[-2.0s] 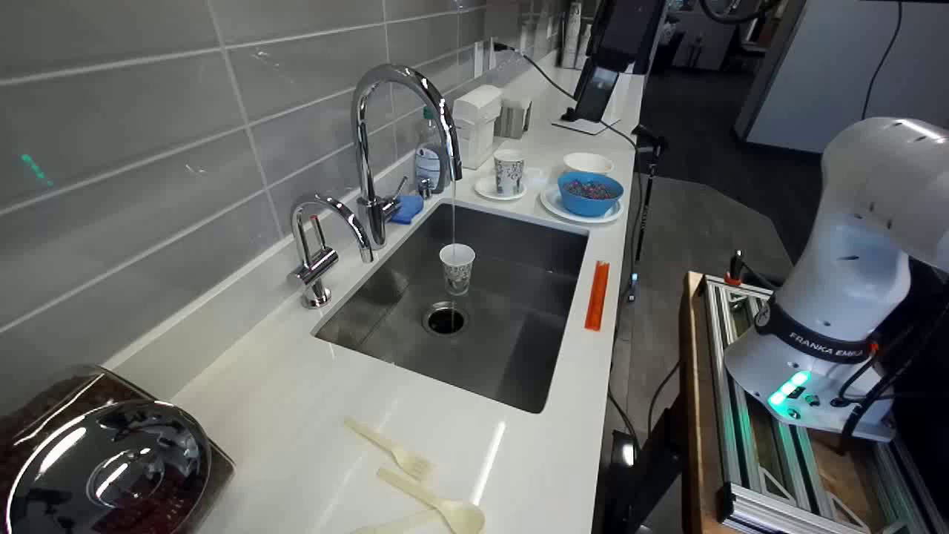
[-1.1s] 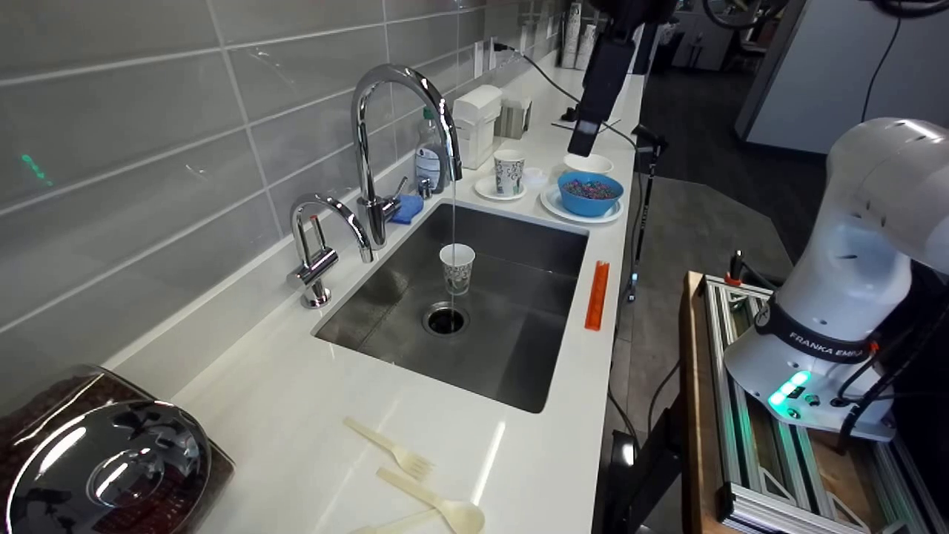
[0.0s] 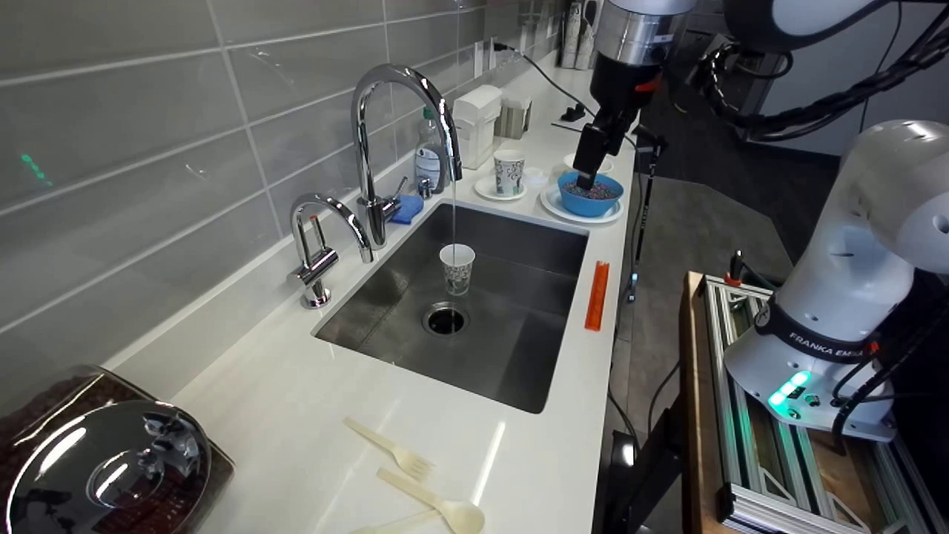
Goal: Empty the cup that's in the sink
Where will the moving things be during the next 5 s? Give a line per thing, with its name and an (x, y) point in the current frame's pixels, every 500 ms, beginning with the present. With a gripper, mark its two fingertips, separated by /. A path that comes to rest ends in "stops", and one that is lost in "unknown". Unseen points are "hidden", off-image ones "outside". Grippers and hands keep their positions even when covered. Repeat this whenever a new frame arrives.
gripper: (608, 153)/(584, 186) (574, 165)/(543, 185) (550, 191)/(520, 205) (549, 213)/(520, 226) (548, 212)/(519, 225) (542, 213)/(513, 226) (533, 217)/(506, 230) (515, 228)/(489, 241) (507, 235)/(482, 249) (505, 235)/(479, 246) (499, 238)/(474, 249)

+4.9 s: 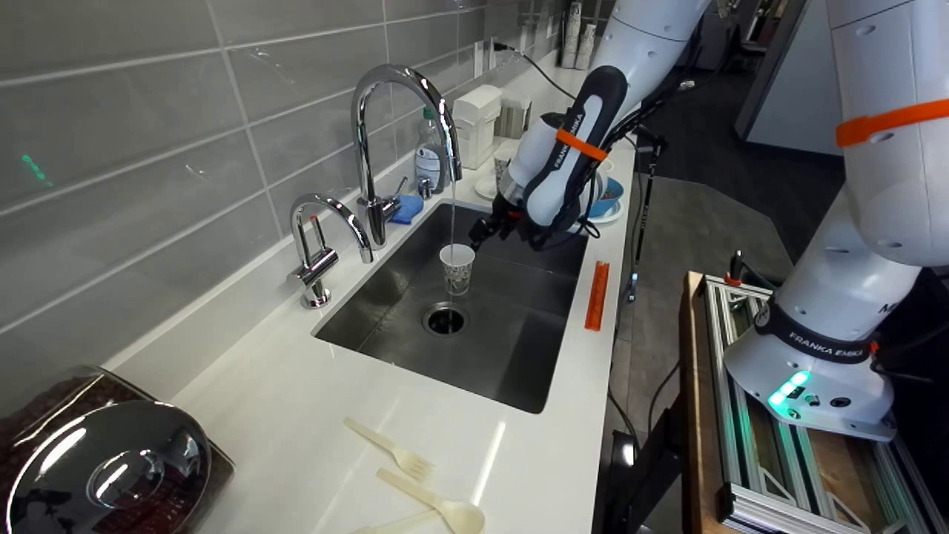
patterned white paper cup: (457, 268) (457, 268) (457, 268) (457, 268) (457, 268) (457, 268) (461, 268) (461, 267) (467, 258) (477, 244) (482, 239)
gripper: (500, 238)/(474, 249) (497, 242)/(472, 252) (492, 247)/(467, 256) (490, 244)/(465, 253) (483, 247)/(468, 252) (482, 248)/(468, 253) (474, 252)/(473, 252) (473, 251)/(472, 252) (474, 243)/(474, 243) (486, 227)/(486, 227) (491, 222)/(490, 222)

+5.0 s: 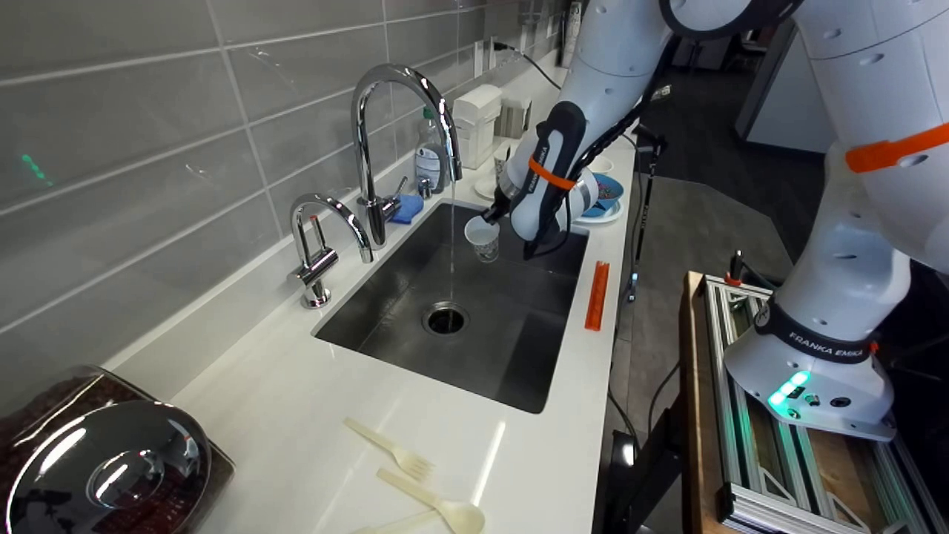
patterned white paper cup: (482, 239) (489, 235) (491, 230) (492, 225) (494, 221) (494, 217) (495, 213) (494, 210) (494, 208) stops
gripper: (491, 222)/(490, 222) (496, 217)/(495, 218) (497, 214)/(497, 215) (499, 210)/(498, 210) (501, 205)/(500, 206) (500, 201)/(500, 202) (501, 197)/(501, 198) (500, 194)/(499, 195) (499, 192)/(498, 193) stops

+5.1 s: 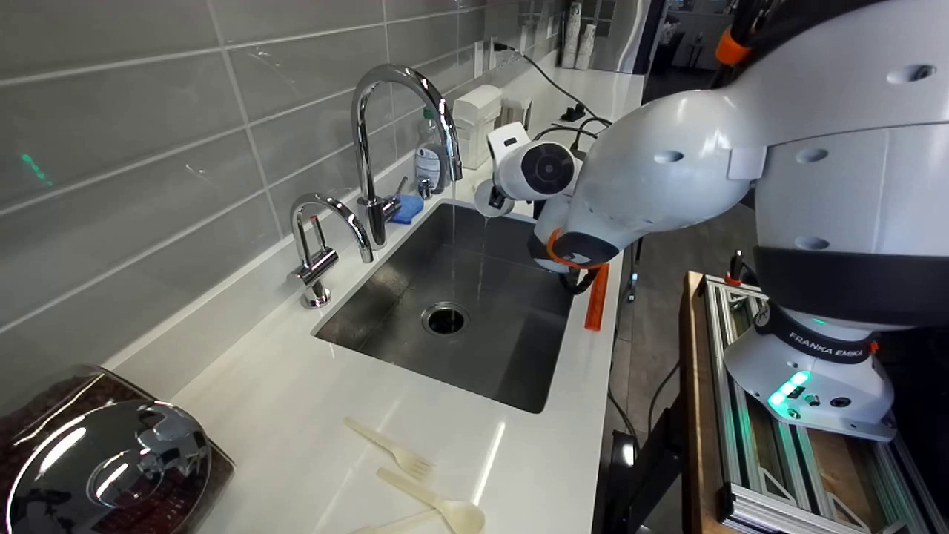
patterned white paper cup: (494, 199) (492, 192) (494, 185) (494, 183) (494, 180) (495, 175) (497, 171) (497, 169) stops
gripper: (498, 183)/(498, 184) (496, 176)/(495, 177) (496, 170)/(496, 171) (496, 167)/(496, 168) (495, 162)/(495, 163) (496, 158)/(496, 159) (497, 153)/(497, 154) (497, 151)/(497, 153) stops

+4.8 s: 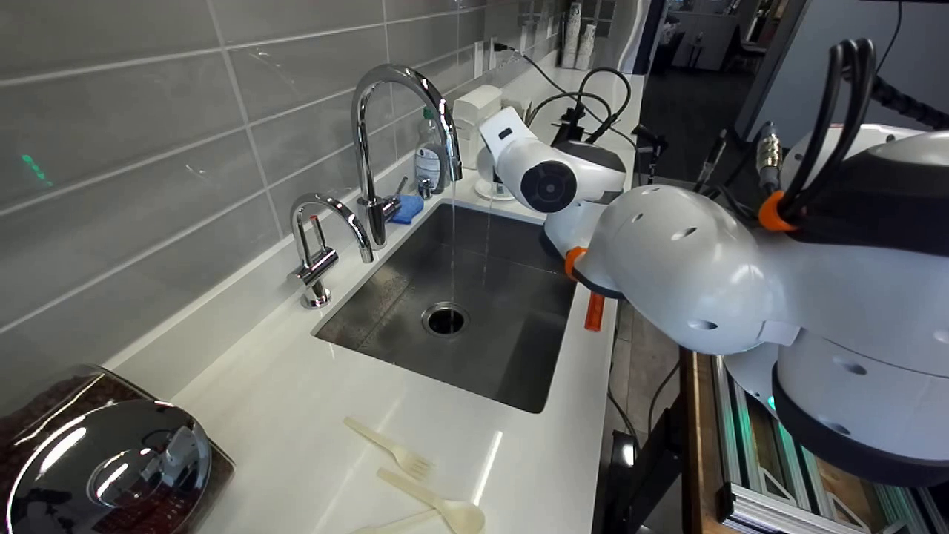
patterned white paper cup: (498, 165) (498, 162) (504, 146) (508, 137) (509, 133) stops
gripper: (499, 146)/(498, 148) (498, 143)/(498, 145) (505, 126)/(505, 127) (509, 116)/(509, 118) (510, 112)/(510, 113) stops

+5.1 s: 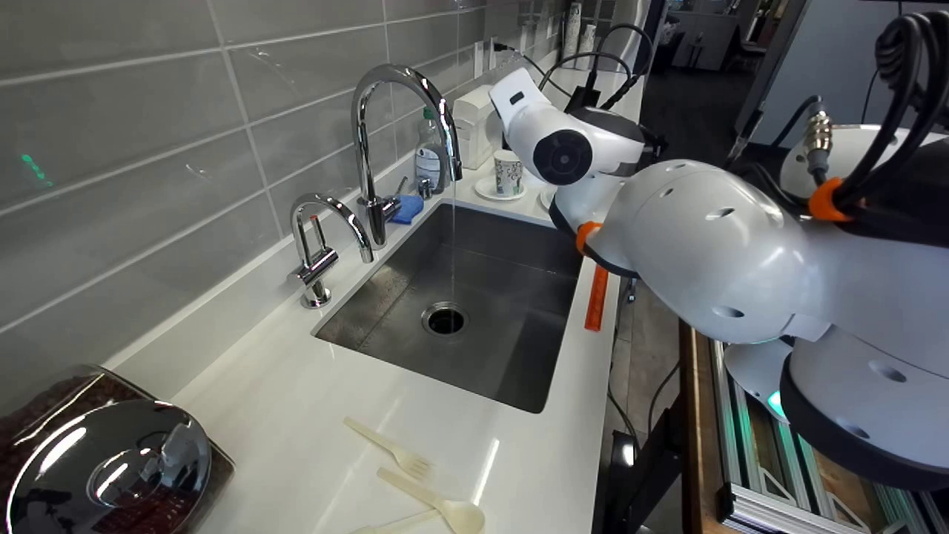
patterned white paper cup: (509, 129) (508, 144) (513, 155) (514, 170) (510, 189) (505, 207) (498, 229) (495, 246) (493, 255) (488, 264) (483, 272)
gripper: (508, 110)/(508, 112) (509, 126)/(508, 127) (523, 138)/(522, 140) (522, 153)/(522, 155) (517, 174)/(517, 175) (513, 191)/(512, 192) (505, 209)/(504, 210) (504, 230)/(503, 231) (503, 237)/(502, 237) (496, 245)/(495, 246) (492, 253)/(492, 254)

